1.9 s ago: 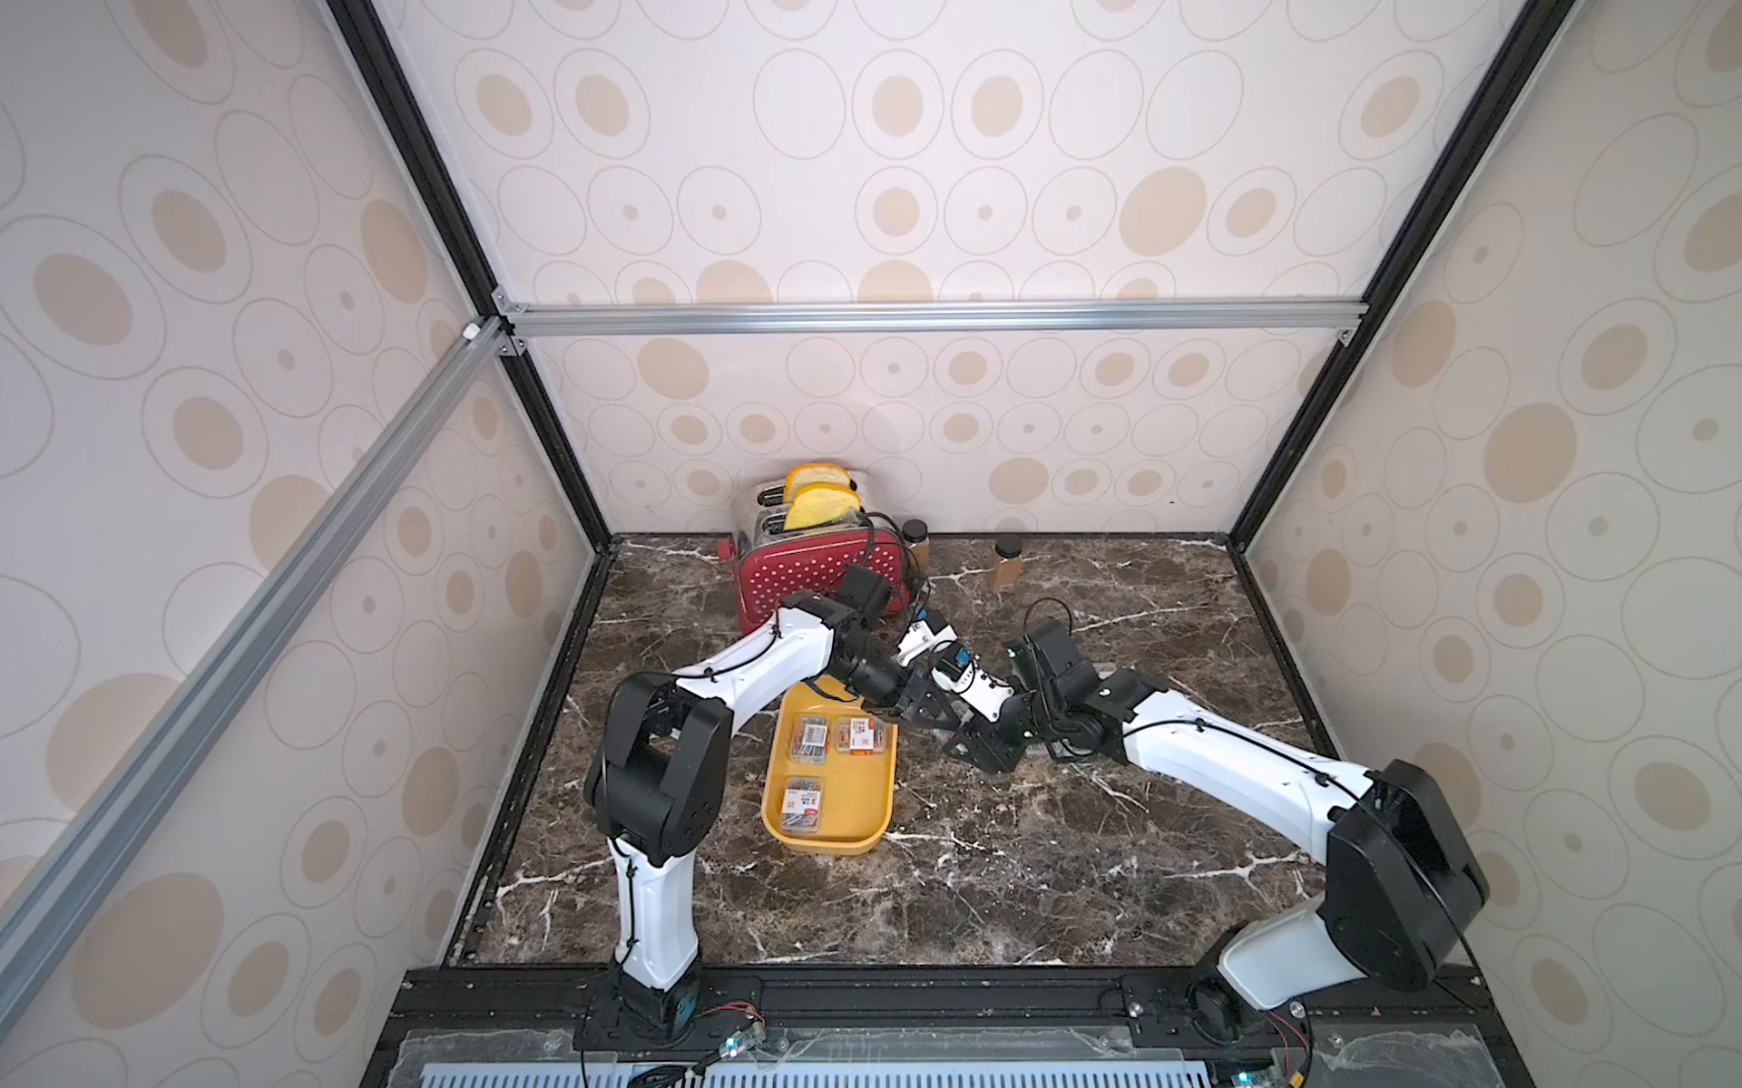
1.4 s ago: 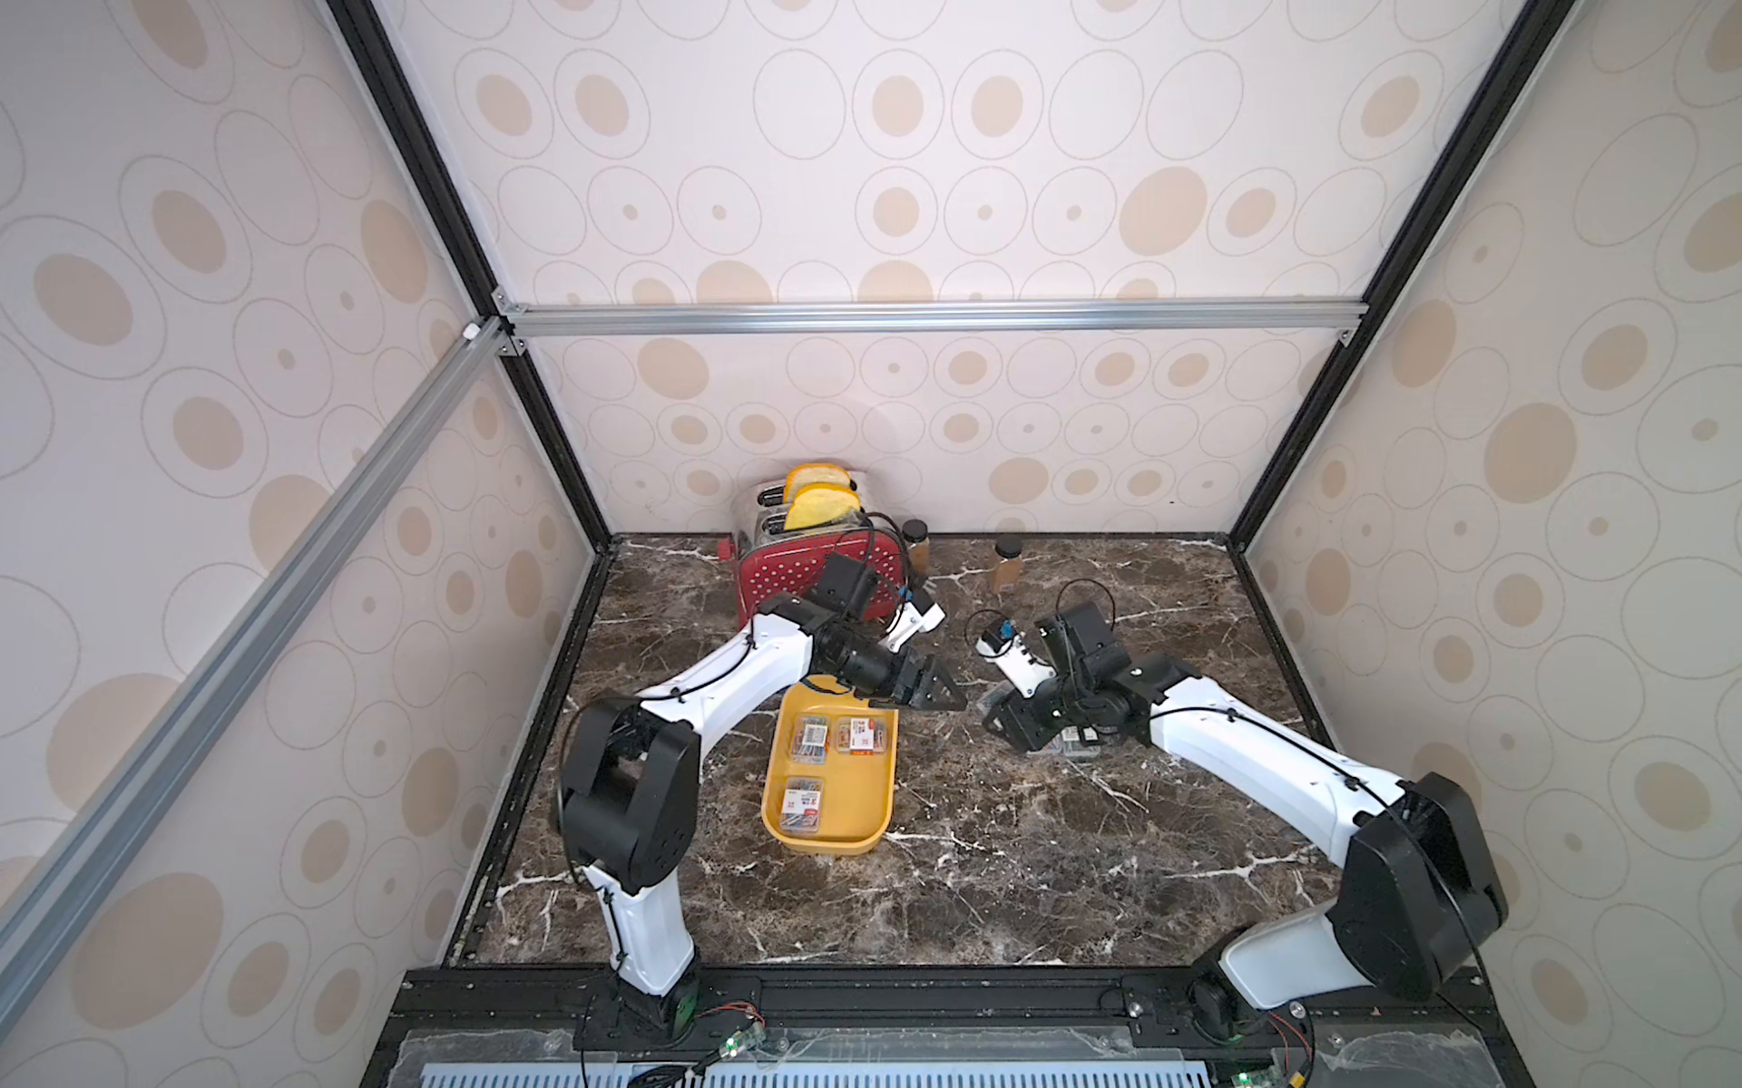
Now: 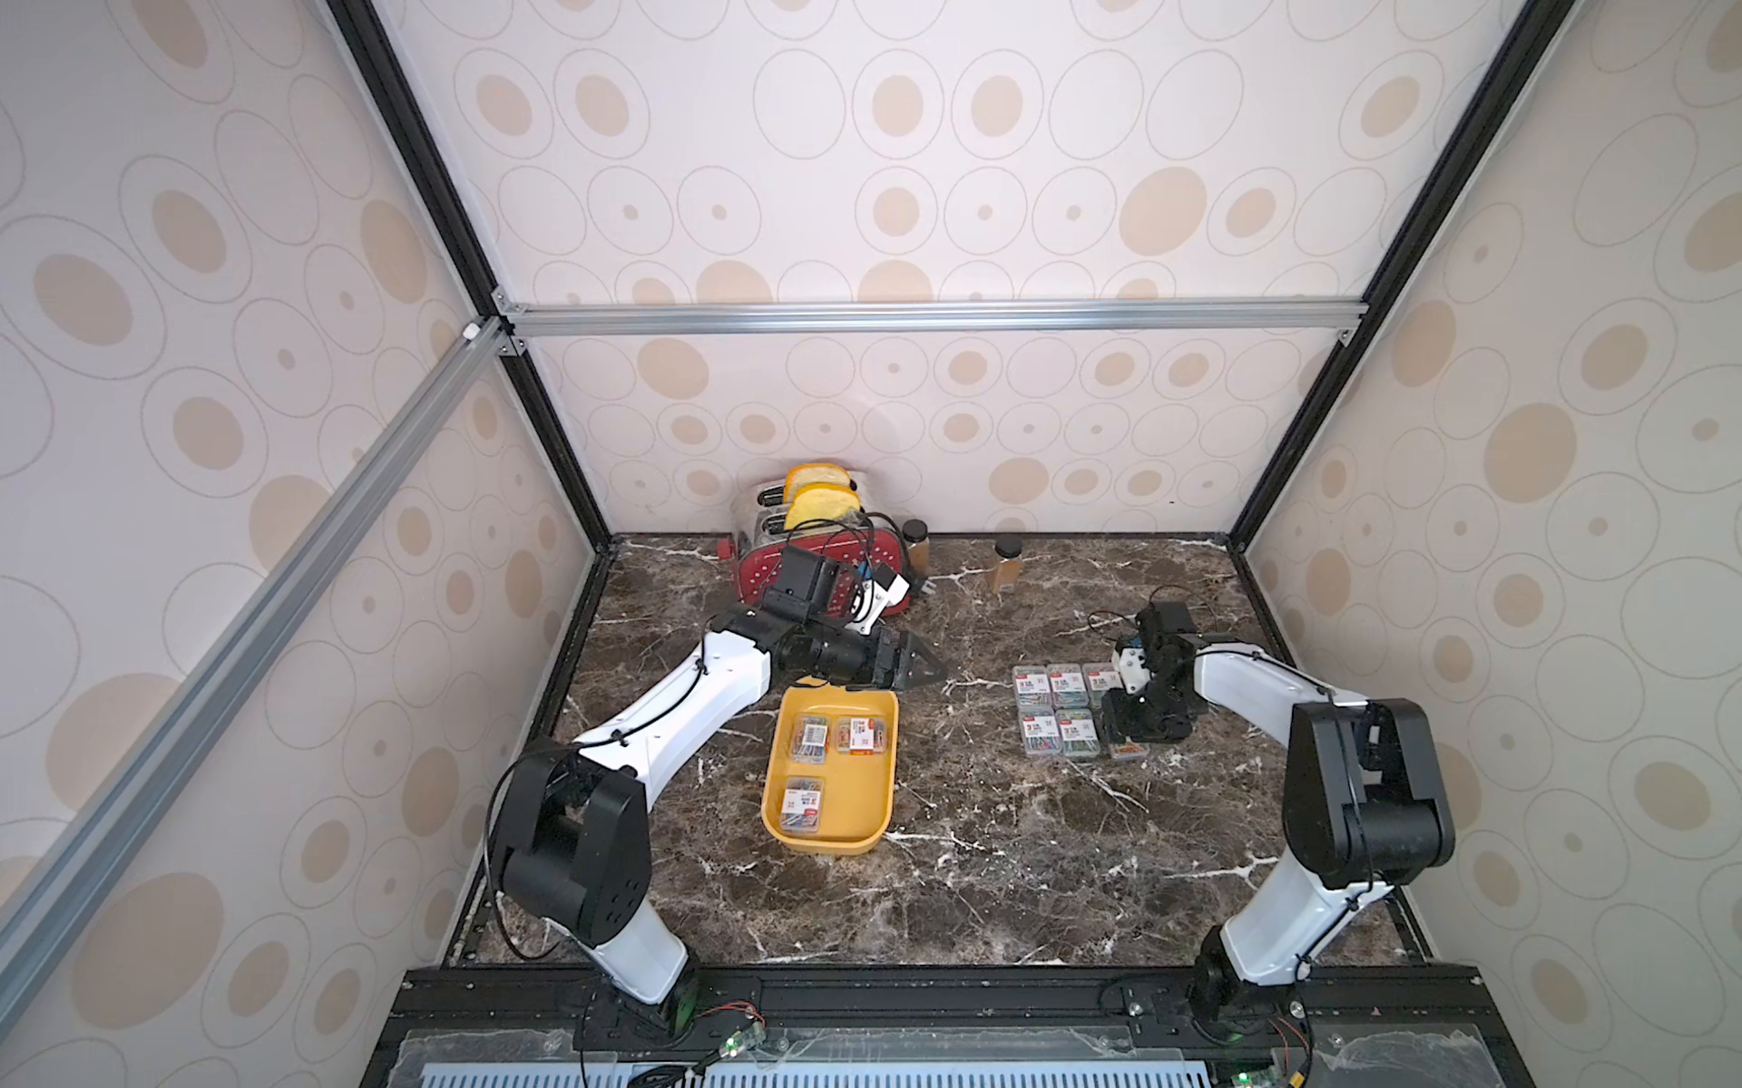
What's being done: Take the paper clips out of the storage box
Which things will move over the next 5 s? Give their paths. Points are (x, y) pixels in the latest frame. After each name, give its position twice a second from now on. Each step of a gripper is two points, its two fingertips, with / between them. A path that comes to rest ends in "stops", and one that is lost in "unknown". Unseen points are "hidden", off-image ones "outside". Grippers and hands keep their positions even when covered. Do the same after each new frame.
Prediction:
left gripper: (939, 680)/(945, 666) (946, 676)/(949, 662) (949, 672)/(952, 659) (951, 672)/(954, 658) (953, 672)/(955, 658) (951, 672)/(954, 658) (942, 677)/(946, 663) (899, 712)/(910, 694) (854, 772)/(861, 746) (842, 794)/(850, 772) (836, 808)/(846, 789)
right gripper: (1111, 737)/(1113, 715) (1108, 737)/(1111, 713) (1101, 731)/(1104, 704) (1117, 717)/(1118, 691) (1137, 720)/(1137, 697) (1138, 726)/(1138, 704) (1135, 721)/(1135, 698) (1124, 701)/(1124, 676) (1089, 712)/(1088, 686) stops

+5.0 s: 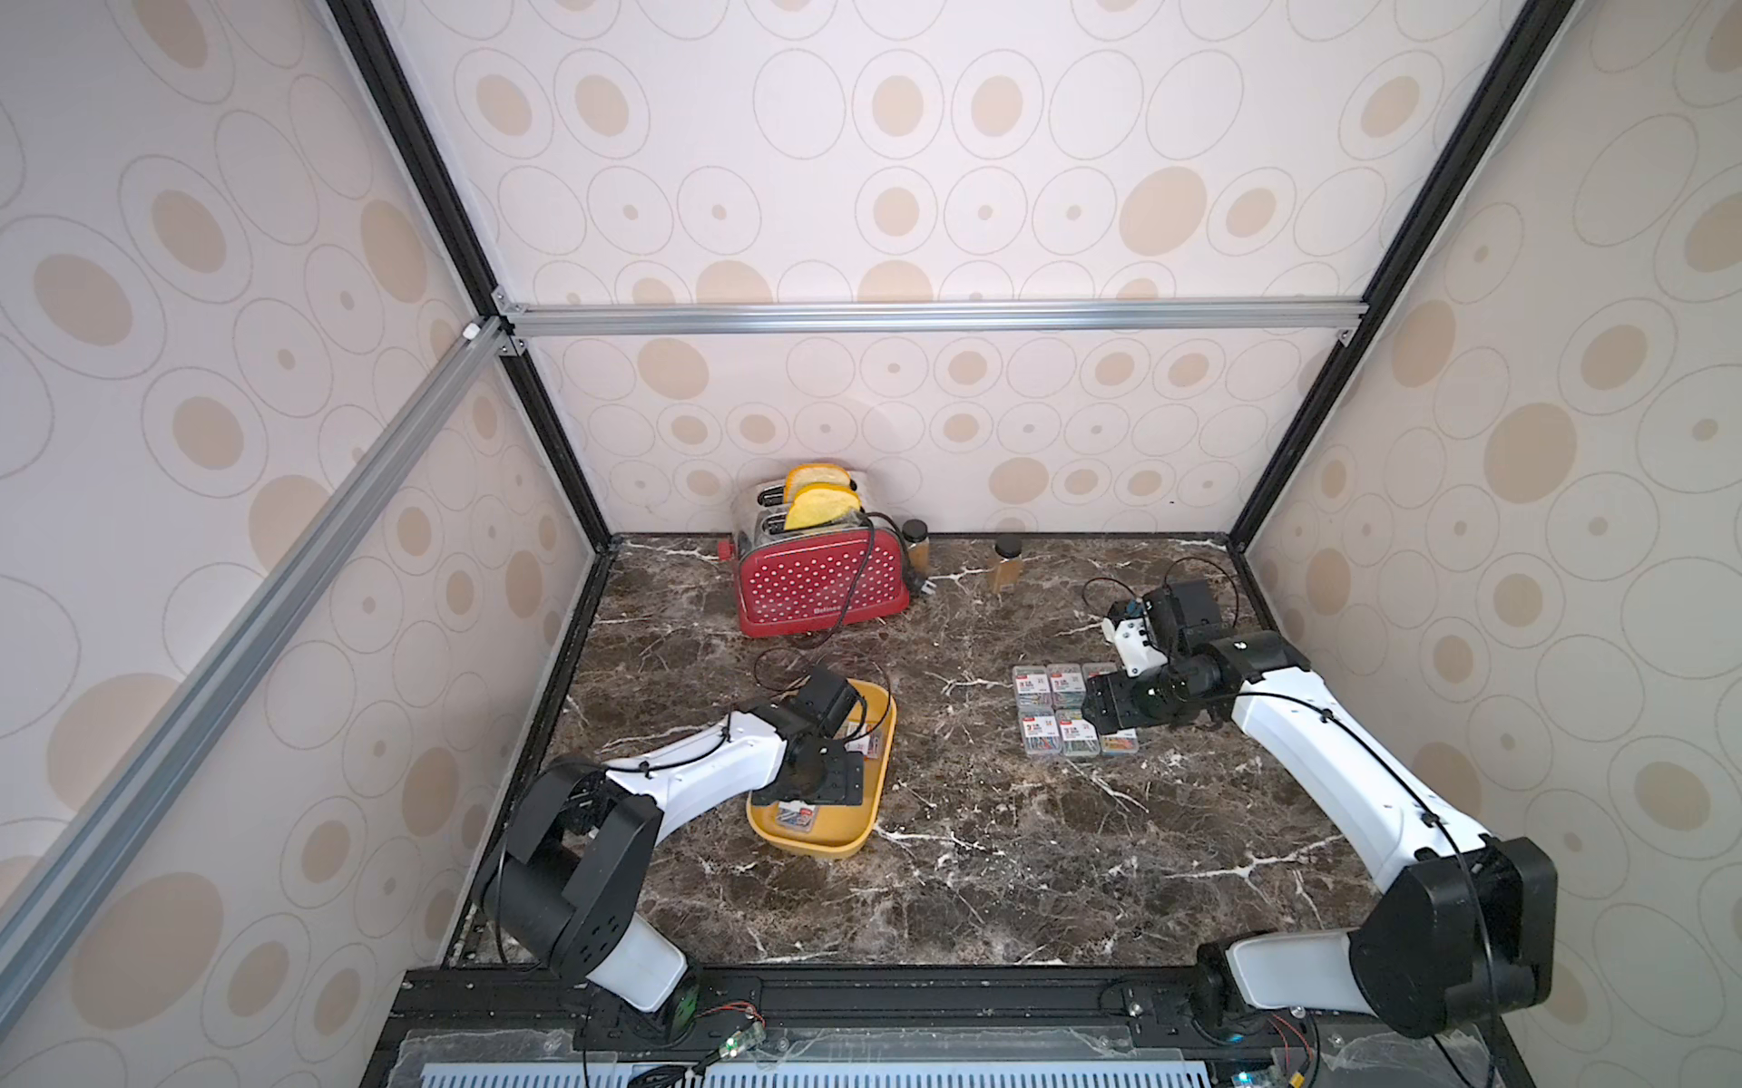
clear paper clip box: (795, 808) (811, 815) (820, 782) (844, 734) (885, 729) (904, 715) (920, 704) (922, 702) (924, 700) (941, 680) (972, 637)
left gripper: (836, 808)/(846, 789) (824, 816)/(833, 797) (823, 785)/(831, 768) (849, 745)/(863, 729) (887, 732)/(904, 715) (905, 723)/(919, 708) (920, 716)/(932, 702) (920, 719)/(934, 704) (920, 722)/(937, 706) (917, 709)/(932, 692) (917, 669)/(919, 648)
right gripper: (1083, 721)/(1083, 696) (1083, 721)/(1083, 696) (1067, 717)/(1069, 694) (1015, 683)/(1018, 666) (950, 661)/(953, 645) (933, 678)/(931, 658) (920, 691)/(915, 670) (920, 693)/(916, 674) (920, 695)/(917, 678) (942, 679)/(939, 663) (986, 640)/(984, 623)

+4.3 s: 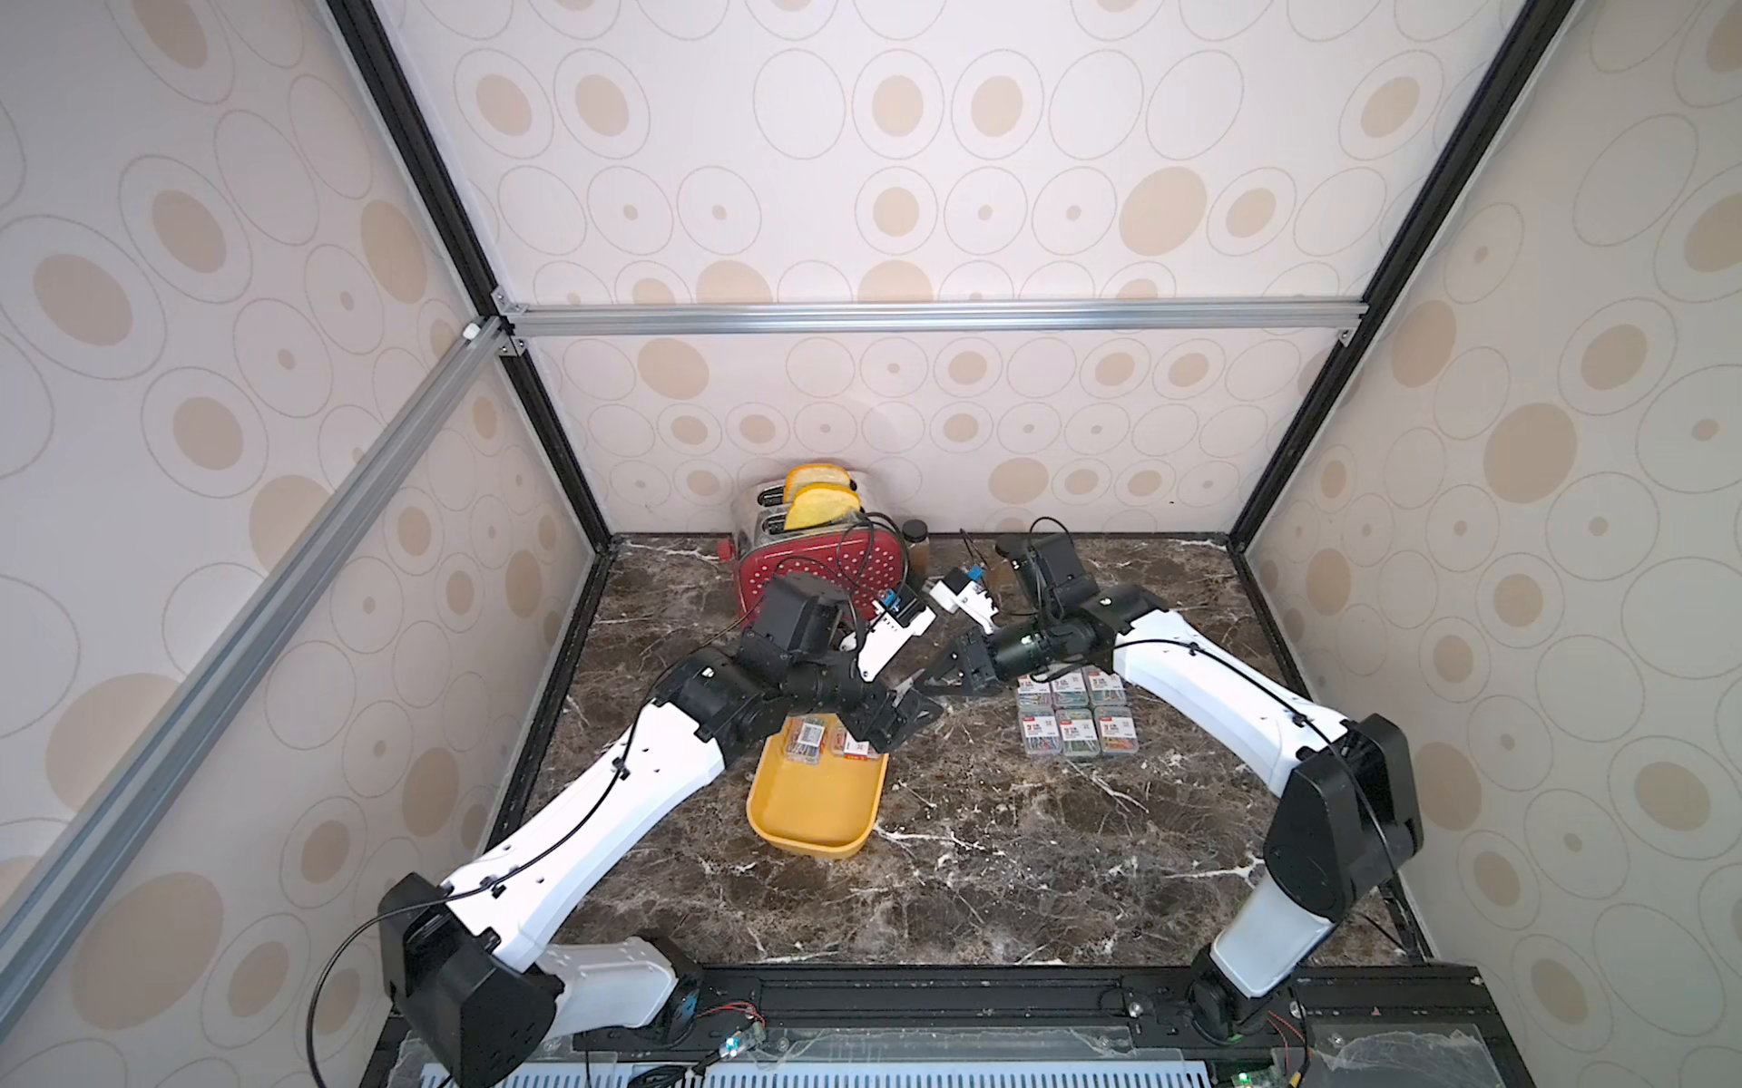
clear paper clip box: (925, 699) (964, 651) (972, 622) (970, 619) (967, 625) (964, 631) (968, 648) (971, 677) (967, 702) (974, 709) (983, 714)
left gripper: (920, 724)/(939, 707) (913, 687)/(921, 669) (931, 634)/(926, 611) (943, 626)/(935, 604) (948, 634)/(941, 616) (953, 642)/(947, 628) (957, 654)/(955, 640) (959, 676)/(961, 663) (954, 700)/(959, 686) (961, 707)/(967, 694) (972, 714)/(978, 700)
right gripper: (920, 696)/(917, 680) (974, 653)/(972, 637) (988, 625)/(989, 609) (985, 622)/(988, 607) (981, 629)/(984, 615) (977, 636)/(980, 623) (982, 656)/(987, 637) (1011, 677)/(1014, 661) (1031, 715)/(1032, 699) (1010, 732)/(1018, 712) (983, 750)/(998, 724)

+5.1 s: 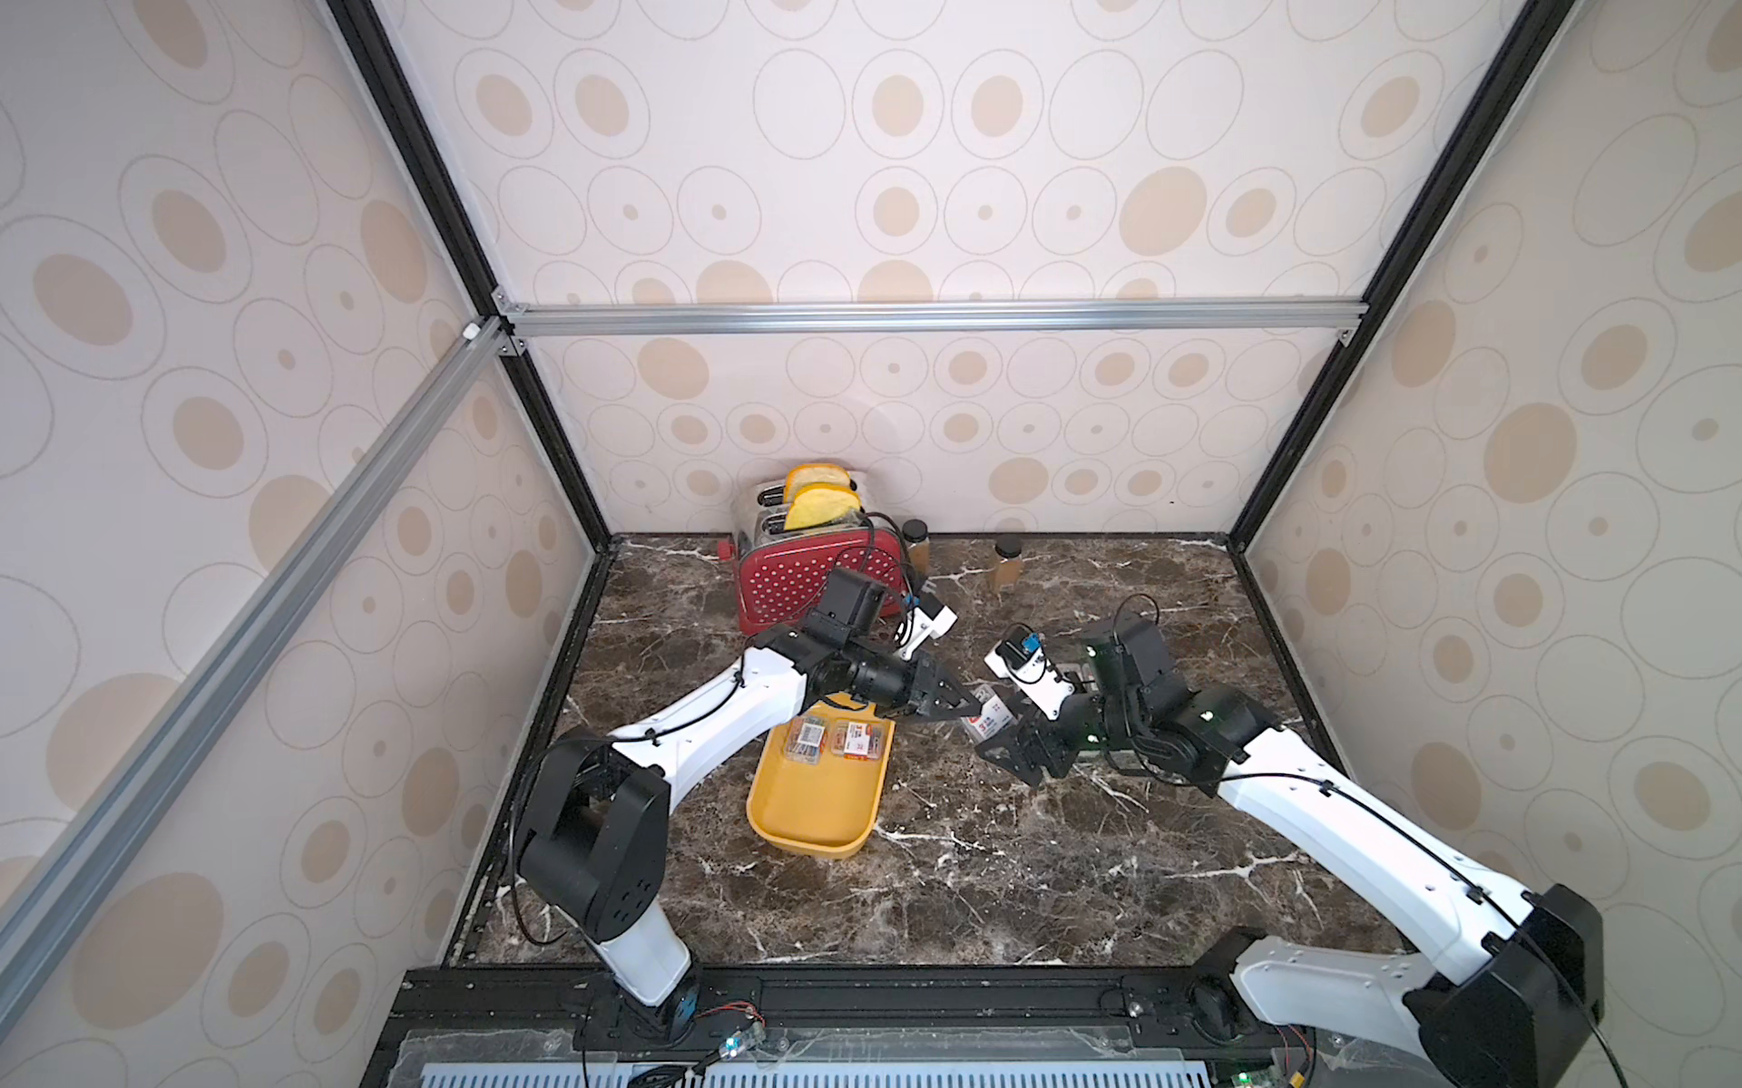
clear paper clip box: (985, 715) (992, 714) (999, 713) (1034, 744) (1089, 797) stops
left gripper: (974, 715)/(980, 702) (978, 712)/(984, 696) (981, 709)/(989, 690) (964, 697)/(970, 679) (934, 680)/(936, 664) (934, 682)/(936, 667) (934, 687)/(936, 673) (930, 694)/(934, 681) (910, 715)/(921, 700) (876, 747)/(898, 728) (849, 764)/(876, 745)
right gripper: (977, 753)/(993, 726) (984, 750)/(1000, 724) (991, 747)/(1007, 722) (1025, 769)/(1037, 745) (1078, 808)/(1083, 786) (1079, 807)/(1084, 786) (1077, 802)/(1082, 781) (1071, 798)/(1075, 774) (1064, 782)/(1067, 756) (1064, 761)/(1067, 737) (1064, 753)/(1067, 729)

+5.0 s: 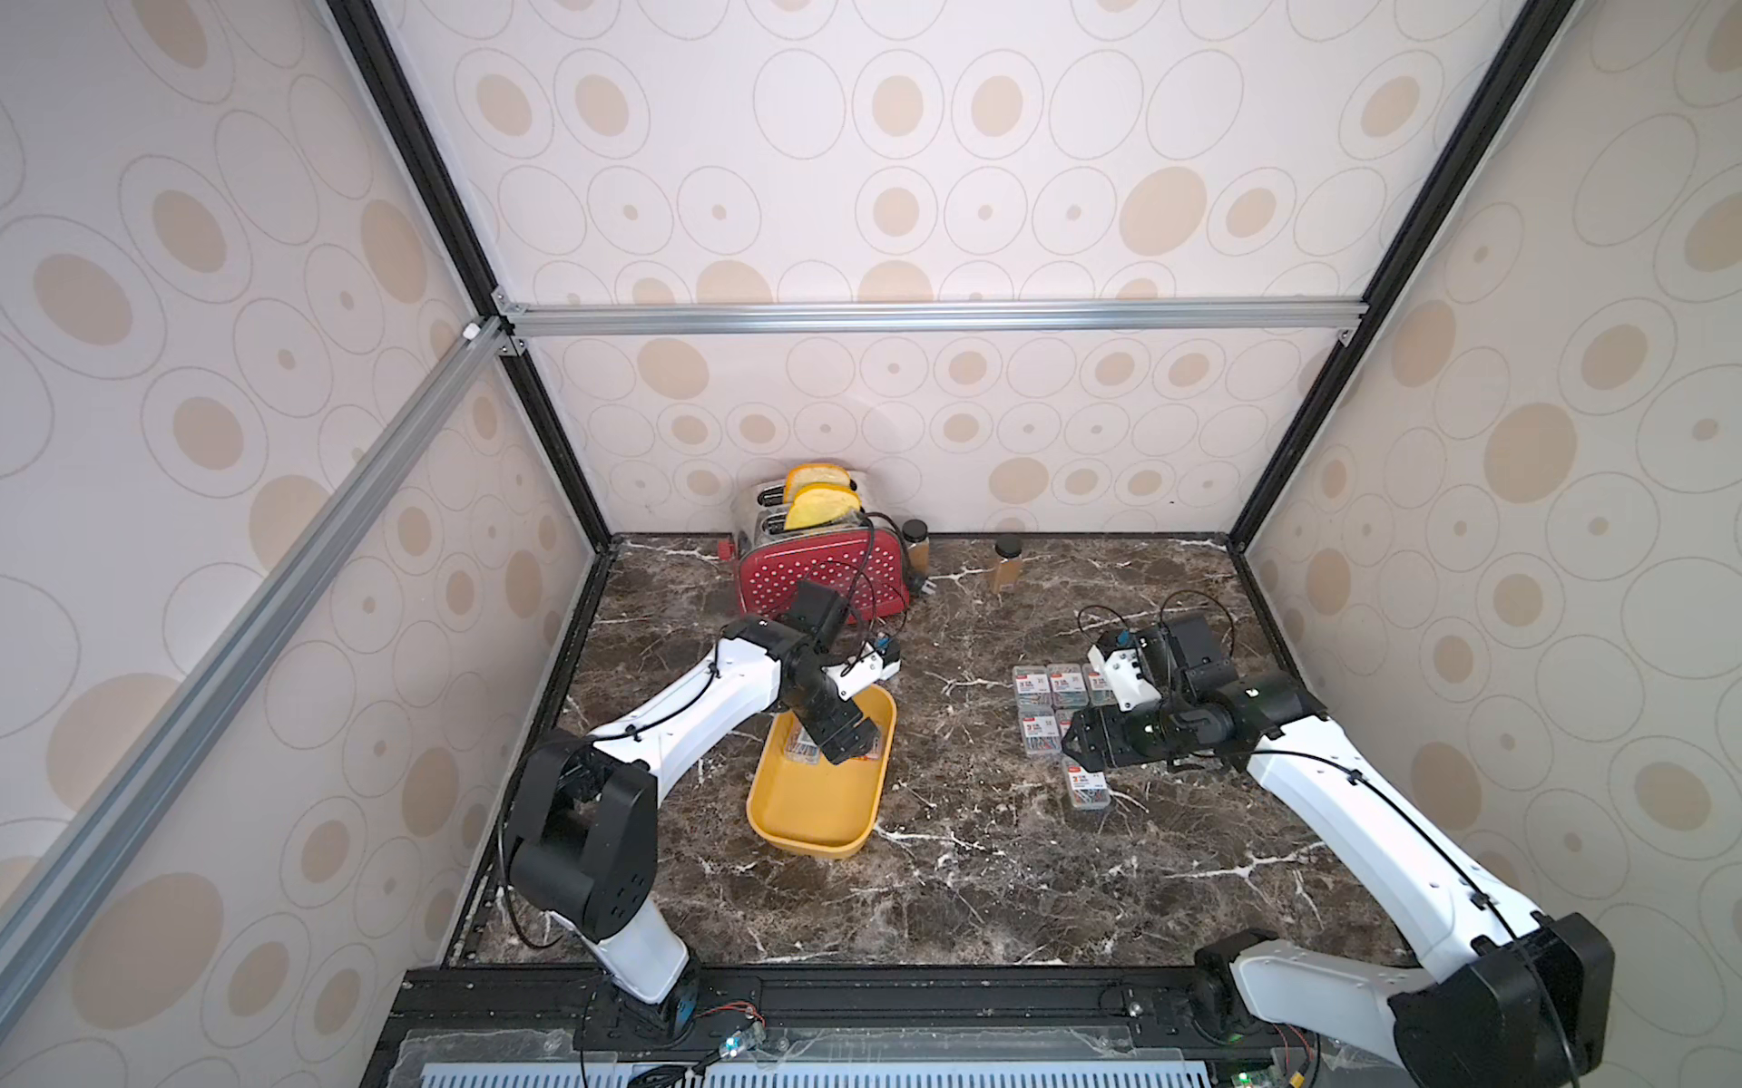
clear paper clip box with red label: (860, 740) (859, 740) (858, 740) (860, 732) (868, 711) (901, 660) (930, 671) (946, 682) (965, 678) (988, 672) (997, 675)
left gripper: (849, 764)/(876, 745) (845, 766)/(872, 751) (841, 769)/(868, 756) (842, 759)/(867, 748) (851, 733)/(871, 723) (887, 687)/(901, 673) (923, 696)/(935, 683) (943, 706)/(954, 693) (948, 702)/(958, 688) (953, 696)/(961, 680) (947, 670)/(947, 652)
right gripper: (1064, 753)/(1067, 729) (1060, 750)/(1064, 727) (1056, 747)/(1061, 725) (1047, 739)/(1053, 718) (1033, 722)/(1038, 703) (999, 680)/(1004, 663) (963, 666)/(967, 649) (943, 668)/(946, 651) (963, 665)/(968, 650) (991, 661)/(996, 647) (1004, 664)/(1009, 650)

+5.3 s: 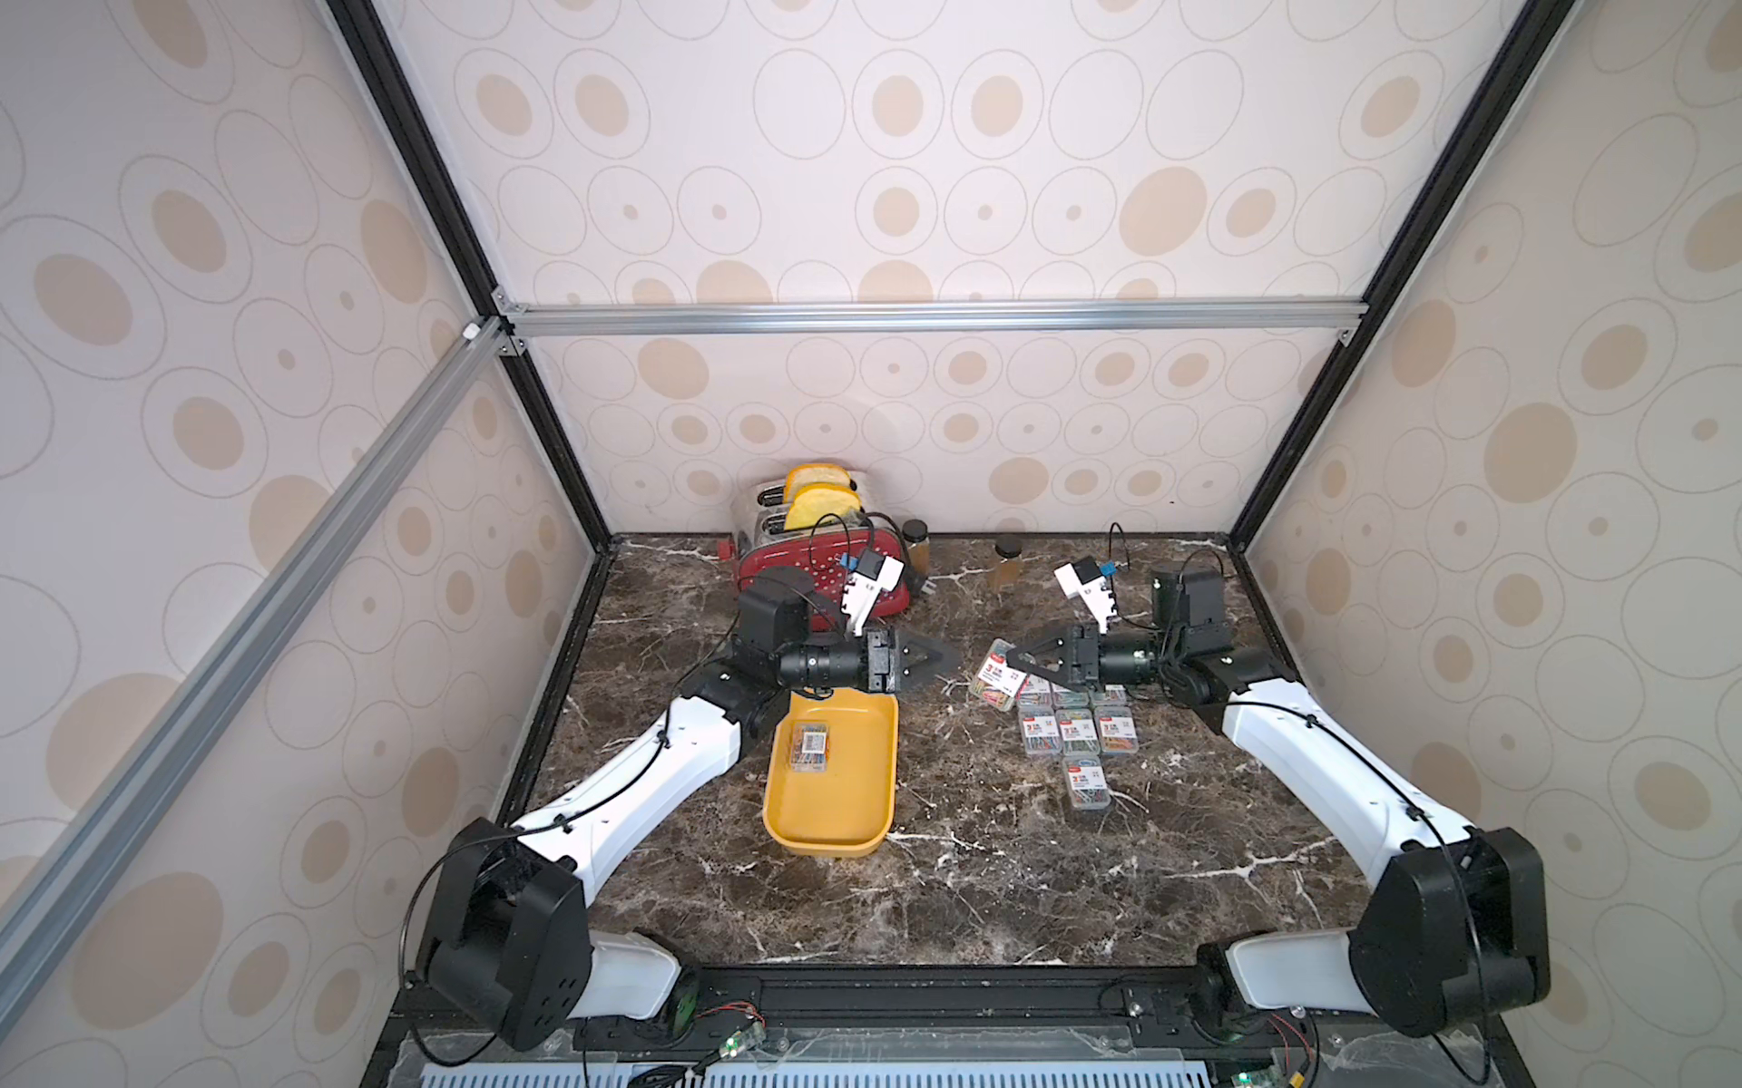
clear paper clip box with red label: (999, 675) (996, 650) (994, 661) (992, 671) (990, 680) (988, 682) (988, 683) (1020, 701) (1111, 740) (1145, 784) (1140, 786)
left gripper: (942, 664)/(942, 647) (964, 672)/(961, 656) (967, 682)/(968, 666) (971, 691)/(974, 677) (974, 699)/(980, 685) (972, 699)/(980, 685) (972, 701)/(980, 688) (967, 708)/(978, 690) (945, 691)/(953, 676) (925, 696)/(931, 682) (925, 702)/(931, 688)
right gripper: (1007, 664)/(1013, 650) (1007, 645)/(1010, 628) (998, 648)/(1003, 631) (990, 650)/(996, 634) (980, 655)/(989, 638) (969, 664)/(979, 646) (969, 671)/(982, 654) (999, 685)/(1014, 672) (1086, 726)/(1106, 719) (1128, 769)/(1150, 764) (1121, 767)/(1146, 762)

